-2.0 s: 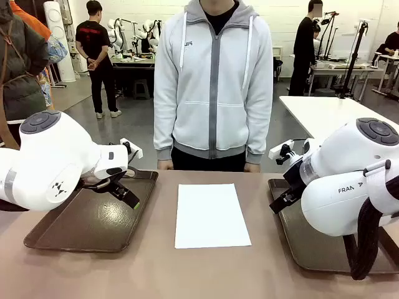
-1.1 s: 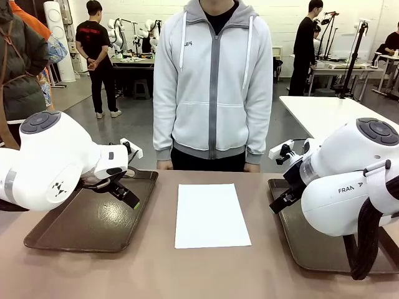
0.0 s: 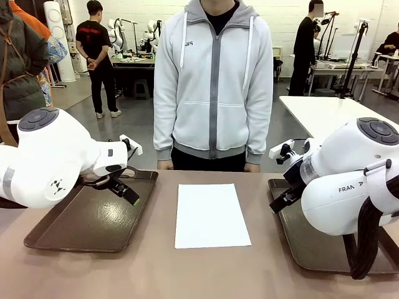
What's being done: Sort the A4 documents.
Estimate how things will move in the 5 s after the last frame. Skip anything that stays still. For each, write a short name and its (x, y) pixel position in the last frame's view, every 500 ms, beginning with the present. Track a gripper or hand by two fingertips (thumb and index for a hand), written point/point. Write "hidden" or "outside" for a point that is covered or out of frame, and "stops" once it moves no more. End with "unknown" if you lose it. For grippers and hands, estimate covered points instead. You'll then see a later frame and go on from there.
white A4 sheet: (211, 216) (211, 216) (211, 216) (211, 216) (211, 216) (211, 216) (211, 216) (210, 215) (209, 215) (210, 205) (215, 182)
hand on the left: (171, 173)/(167, 176) (171, 173)/(167, 176) (172, 173)/(168, 176) (172, 173)/(168, 176) (172, 173)/(168, 176) (174, 169)/(172, 172) (176, 165)/(176, 168) (178, 172)/(176, 174) (180, 182)/(175, 182) (183, 181)/(177, 181) (188, 165)/(184, 167)
hand on the right: (246, 174)/(251, 178) (246, 174)/(251, 178) (246, 174)/(251, 178) (246, 174)/(251, 178) (246, 174)/(251, 178) (245, 172)/(249, 175) (243, 169)/(247, 172) (239, 169)/(241, 173) (233, 170)/(235, 175) (232, 168)/(234, 173) (238, 161)/(241, 166)
robot's left gripper: (136, 203)/(116, 189) (130, 183)/(109, 172) (96, 157)/(75, 153) (78, 149)/(58, 144) (67, 146)/(51, 137) (70, 147)/(54, 139) stops
robot's right gripper: (295, 195)/(273, 208) (315, 176)/(293, 183) (349, 156)/(328, 162) (359, 153)/(339, 156) (365, 156)/(346, 157) stops

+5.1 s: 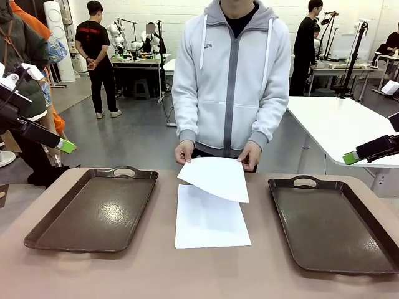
white A4 sheet: (216, 177) (226, 161) (228, 158) (228, 156) (222, 154) (219, 151) (220, 151) (223, 153) (227, 154) (225, 155) (223, 156)
hand on the left: (189, 161)/(186, 164) (194, 153)/(191, 156) (192, 151)/(194, 156) (193, 152)/(194, 156) (193, 151)/(190, 154) (193, 149)/(189, 153) (173, 148)/(164, 153) (134, 148)/(116, 156) (133, 152)/(115, 161) (131, 153)/(114, 164) (131, 154)/(114, 164)
hand on the right: (239, 160)/(243, 165) (239, 149)/(244, 153) (239, 148)/(245, 151) (239, 147)/(245, 150) (238, 146)/(244, 149) (238, 145)/(244, 148) (239, 143)/(244, 146) (241, 142)/(246, 144) (242, 141)/(247, 144) (238, 140)/(244, 143) (237, 141)/(243, 143)

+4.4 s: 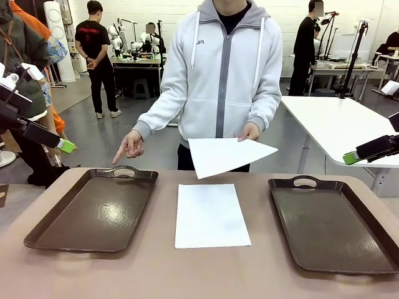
white A4 sheet: (225, 155) (223, 156) (222, 157) (219, 158) (219, 157) (218, 155) (218, 154) stops
robot's left gripper: (70, 149)/(55, 140) (70, 149)/(54, 141) (101, 159)/(81, 162) (144, 142)/(129, 159) (171, 145)/(159, 165) (184, 142)/(177, 165) (192, 145)/(186, 169) (199, 143)/(194, 168) (200, 141)/(197, 162) (201, 146)/(200, 155) (198, 151)/(198, 151)

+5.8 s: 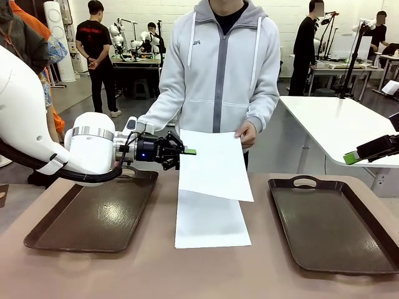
white A4 sheet: (213, 164) (213, 164) (213, 164) (213, 164) (188, 171) (162, 177) (139, 183) (117, 190) (106, 199) (101, 205) (101, 209)
robot's left gripper: (196, 152)/(196, 152) (196, 152)/(196, 152) (196, 152)/(196, 152) (196, 152)/(196, 152) (203, 147)/(203, 147) (165, 151)/(165, 152) (128, 166)/(127, 167) (109, 171)/(109, 171) (100, 177)/(99, 178) (96, 186)/(96, 186) (92, 196)/(91, 196)

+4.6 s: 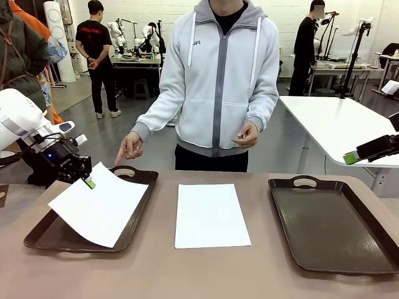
hand on the left: (130, 154)/(115, 166) (131, 153)/(116, 166) (131, 154)/(117, 166) (131, 154)/(117, 167) (131, 154)/(117, 167) (134, 152)/(121, 163) (150, 149)/(145, 154) (169, 161)/(166, 163) (172, 166)/(170, 168) stops
hand on the right: (239, 135)/(232, 141) (238, 135)/(241, 138) (243, 150)/(245, 153) (248, 164)/(250, 167) (247, 170)/(251, 173) stops
robot's left gripper: (93, 188)/(93, 188) (92, 196)/(92, 196) (94, 195)/(93, 195) (95, 196)/(95, 196) (97, 193)/(90, 196) (100, 190)/(83, 199) (97, 186)/(75, 195) (98, 183)/(76, 192) (98, 183)/(76, 192) (98, 183)/(76, 192) (108, 177)/(87, 184)

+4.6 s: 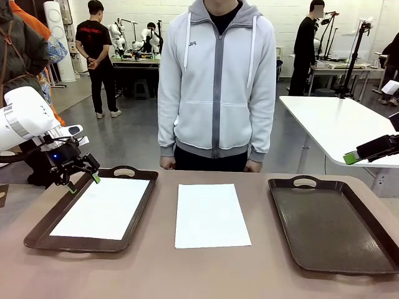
white A4 sheet: (211, 216) (211, 216) (211, 216) (211, 216) (211, 216) (211, 216) (211, 216) (211, 216) (211, 216) (207, 212) (204, 195)
hand on the left: (173, 167)/(170, 170) (173, 167)/(170, 170) (173, 167)/(170, 170) (173, 167)/(170, 170) (173, 166)/(170, 169) (173, 166)/(170, 169) (176, 154)/(172, 157) (181, 165)/(175, 166) (185, 186)/(177, 185) (178, 183)/(173, 182) (172, 168)/(169, 170)
hand on the right: (245, 170)/(249, 174) (245, 170)/(249, 174) (245, 170)/(249, 174) (245, 171)/(249, 174) (244, 170)/(249, 173) (244, 169)/(248, 173) (240, 157)/(241, 160) (235, 160)/(239, 168) (232, 173)/(238, 186) (231, 172)/(236, 185) (228, 160)/(230, 174)
robot's left gripper: (98, 183)/(76, 192) (116, 171)/(96, 177) (121, 138)/(102, 140) (106, 122)/(89, 121) (99, 121)/(88, 120) (104, 125)/(93, 122) stops

